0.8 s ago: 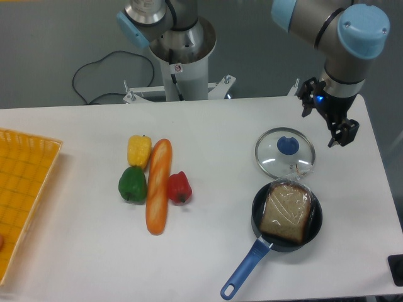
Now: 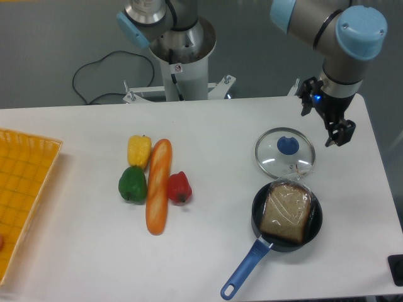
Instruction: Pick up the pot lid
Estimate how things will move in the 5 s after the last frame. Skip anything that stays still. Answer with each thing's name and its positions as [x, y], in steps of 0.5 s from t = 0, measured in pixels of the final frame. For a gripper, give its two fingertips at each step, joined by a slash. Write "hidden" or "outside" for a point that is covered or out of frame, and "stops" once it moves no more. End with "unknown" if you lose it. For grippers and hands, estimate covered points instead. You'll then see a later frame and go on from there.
gripper: [329, 143]/[306, 115] [332, 134]/[308, 111] [325, 133]/[300, 111] [319, 132]/[290, 114] [311, 139]/[282, 125] [307, 143]/[278, 130] [303, 146]/[275, 133] [302, 148]/[274, 134] [300, 151]/[273, 137] [297, 152]/[273, 140] [295, 152]/[275, 141]

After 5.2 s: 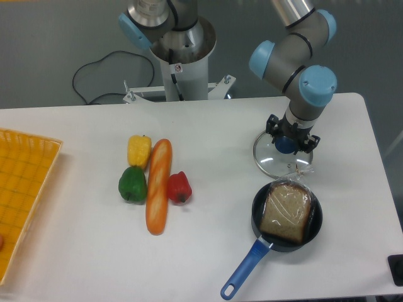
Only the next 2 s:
glass pot lid with blue knob: [283, 153] [287, 153] [291, 150] [295, 143] [300, 138]
gripper: [295, 152]/[275, 141] [293, 151]/[277, 143] [300, 148]/[285, 140] [304, 140]/[289, 133] [310, 136]/[296, 128]

